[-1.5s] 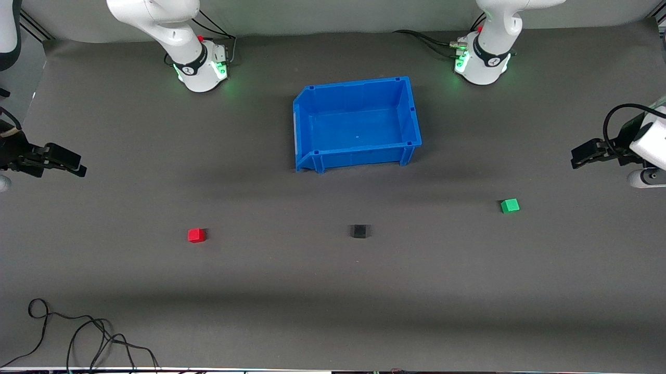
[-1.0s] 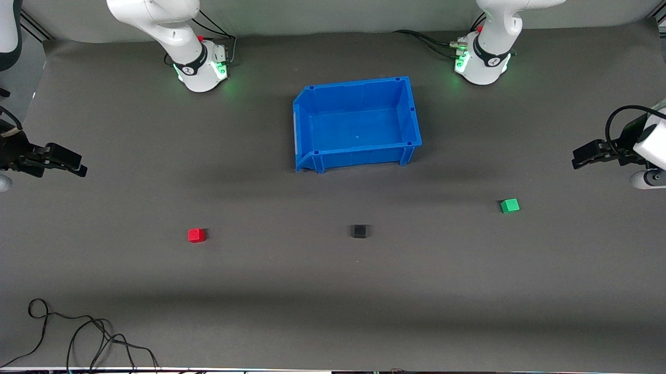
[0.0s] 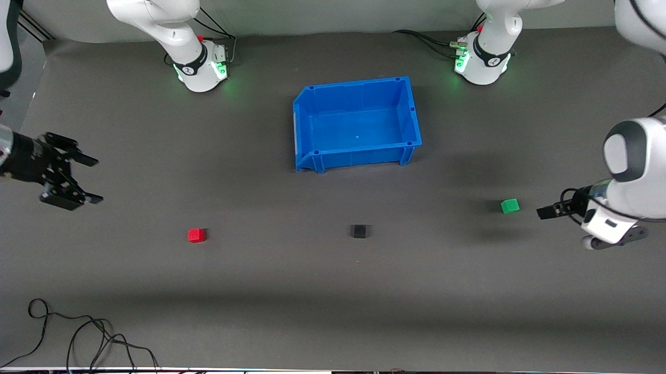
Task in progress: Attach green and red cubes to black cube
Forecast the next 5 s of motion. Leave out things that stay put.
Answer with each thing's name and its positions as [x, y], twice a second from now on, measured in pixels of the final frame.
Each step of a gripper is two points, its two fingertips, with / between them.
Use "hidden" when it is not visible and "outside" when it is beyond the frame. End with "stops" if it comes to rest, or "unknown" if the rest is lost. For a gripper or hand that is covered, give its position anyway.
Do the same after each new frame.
red cube: [197, 236] [197, 236] [197, 236] [197, 236] [195, 238] [195, 240] [234, 242] [290, 239] [313, 237] [337, 236] [349, 234]
green cube: [510, 206] [510, 206] [510, 206] [510, 206] [510, 206] [512, 212] [493, 223] [448, 227] [419, 231] [389, 234] [374, 234]
robot's left gripper: [540, 212]/[571, 204] [516, 211]/[540, 205] [504, 208]/[524, 203] [504, 213]/[522, 208] [505, 213]/[515, 210] [510, 219]/[520, 215] [495, 230]/[503, 222] [437, 244]/[440, 233] [409, 249]/[408, 238] [388, 240]/[387, 229] [377, 240]/[376, 230]
robot's right gripper: [95, 165]/[100, 199] [144, 205]/[145, 237] [181, 222]/[181, 250] [192, 225]/[192, 251] [196, 232]/[196, 244] [193, 236]/[192, 247] [233, 238]/[233, 251] [299, 234]/[299, 246] [329, 235]/[328, 246] [342, 231]/[340, 243] [349, 228]/[347, 239]

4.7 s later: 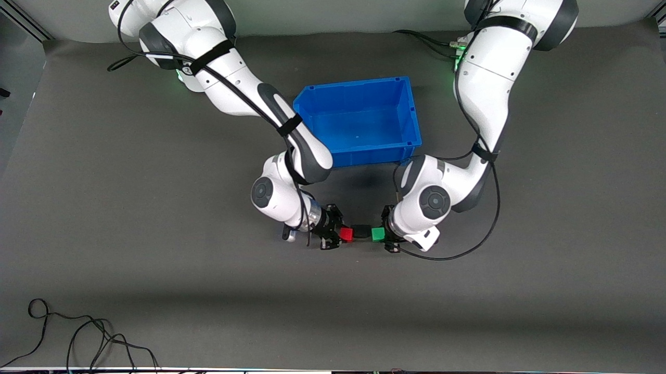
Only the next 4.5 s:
robot's left gripper: [381, 241]/[380, 230] [377, 240]/[376, 230] [379, 247]/[377, 226] [408, 260]/[409, 229] [464, 235]/[482, 208] [516, 217]/[547, 201] [554, 196]/[593, 192] [561, 195]/[602, 193] [566, 183]/[608, 182] [564, 181]/[606, 180]
robot's right gripper: [346, 230]/[344, 241] [349, 228]/[348, 239] [347, 222]/[345, 250] [287, 212]/[295, 243] [172, 195]/[195, 220] [81, 173]/[114, 186] [39, 175]/[78, 177] [40, 176]/[80, 175] [42, 173]/[82, 172] [44, 170]/[83, 169]

